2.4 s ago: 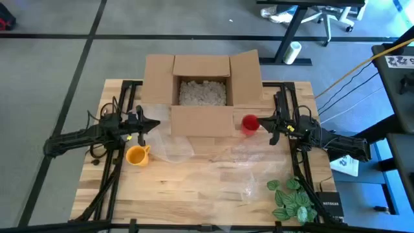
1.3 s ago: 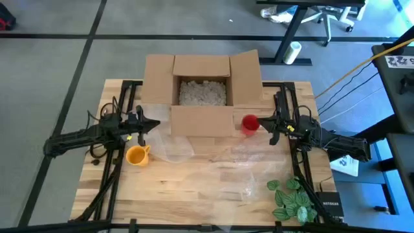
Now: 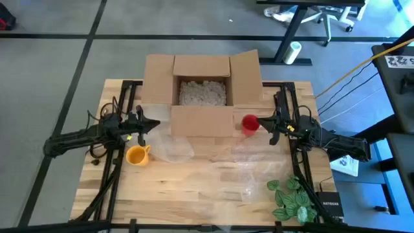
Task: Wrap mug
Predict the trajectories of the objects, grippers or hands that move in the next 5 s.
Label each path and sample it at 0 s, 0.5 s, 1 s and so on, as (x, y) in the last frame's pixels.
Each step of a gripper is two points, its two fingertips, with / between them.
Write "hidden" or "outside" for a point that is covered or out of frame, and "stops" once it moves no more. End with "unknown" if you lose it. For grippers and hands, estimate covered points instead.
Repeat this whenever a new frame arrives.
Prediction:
left gripper: (160, 123)/(160, 121) (160, 123)/(160, 121) (160, 123)/(160, 121) (160, 123)/(160, 121) (160, 123)/(160, 121) (160, 123)/(160, 121) (160, 123)/(160, 121) (160, 123)/(160, 121) (154, 122)/(154, 120) (154, 131)/(154, 129) (144, 143)/(146, 140)

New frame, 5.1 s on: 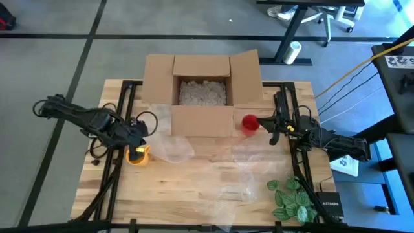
yellow mug: (138, 155) (138, 155) (138, 155) (138, 155) (140, 156) (144, 158) (149, 159) (155, 163) (162, 168) (169, 173) (165, 179)
left gripper: (142, 145)/(144, 142) (137, 150)/(142, 146) (134, 154)/(141, 150) (135, 157)/(141, 152) (137, 157)/(142, 154) (140, 159)/(144, 156) (145, 159)/(147, 156) (151, 163)/(154, 160) (158, 167)/(161, 165) (165, 172)/(167, 169) (160, 178)/(163, 175)
right gripper: (257, 119)/(257, 121) (257, 119)/(257, 121) (257, 119)/(257, 121) (257, 119)/(257, 121) (256, 119)/(256, 121) (256, 119)/(256, 121) (256, 119)/(256, 121) (254, 124)/(254, 126) (252, 130)/(252, 132) (250, 136)/(250, 139) (241, 151)/(243, 155)

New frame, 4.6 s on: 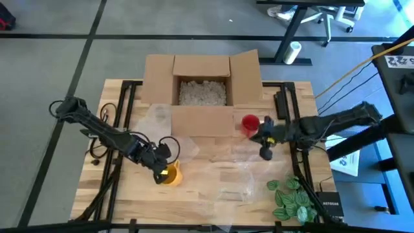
yellow mug: (171, 174) (163, 180) (156, 186) (154, 190) (161, 191) (169, 192) (173, 194) (171, 188) (163, 170) (160, 167) (161, 178)
clear bubble wrap sheet: (237, 178) (236, 178) (236, 178) (234, 178) (229, 178) (224, 177) (221, 177) (220, 178) (214, 179) (211, 179) (211, 179)
left gripper: (166, 173)/(169, 170) (159, 180)/(162, 177) (152, 186)/(154, 183) (150, 190)/(152, 187) (155, 189)/(157, 185) (160, 188)/(162, 184) (166, 191)/(168, 187) (165, 186)/(168, 182) (159, 170)/(162, 166) (156, 167)/(159, 164) (157, 177)/(159, 173)
right gripper: (249, 137)/(250, 140) (240, 154)/(241, 159) (230, 172)/(233, 178) (222, 181)/(226, 188) (216, 179)/(219, 184) (209, 177)/(212, 181) (209, 176)/(211, 180) (213, 182)/(215, 185) (211, 182)/(213, 185) (208, 179)/(210, 183) (208, 180)/(210, 183)

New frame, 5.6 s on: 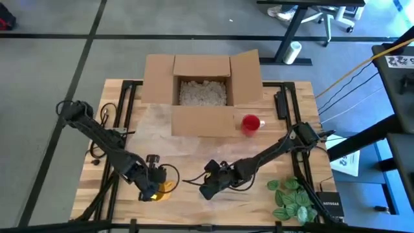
yellow mug: (162, 190) (174, 182) (178, 179) (181, 177) stops
left gripper: (157, 188)/(160, 184) (169, 177)/(172, 174) (175, 175)/(177, 172) (178, 174)/(182, 171) (177, 174)/(184, 170) (169, 172)/(177, 165) (160, 169)/(163, 161) (158, 168)/(158, 161) (159, 165)/(160, 158) (161, 160)/(161, 153) (163, 155)/(162, 149)
right gripper: (208, 180)/(210, 183) (214, 177)/(216, 180) (217, 177)/(219, 180) (220, 177)/(222, 181) (220, 177)/(223, 181) (222, 180)/(225, 186) (234, 190)/(237, 197) (245, 190)/(248, 197) (245, 178)/(249, 182) (251, 172)/(254, 177) (257, 166)/(259, 172)

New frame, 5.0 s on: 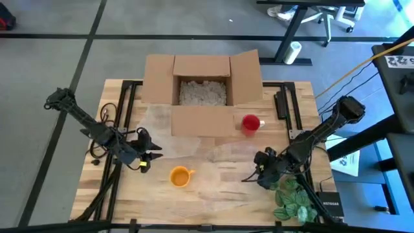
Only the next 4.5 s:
clear bubble wrap sheet: (214, 177) (214, 177) (213, 177) (213, 177) (212, 177) (211, 177) (209, 177) (202, 176) (197, 177) (198, 179)
right gripper: (257, 166)/(259, 172) (239, 162)/(241, 167) (221, 158)/(222, 162) (202, 155)/(204, 158) (216, 161)/(217, 164) (229, 168)/(231, 170) (234, 171)/(235, 174) (205, 165)/(206, 168) (185, 164)/(186, 166) (179, 169)/(179, 171)

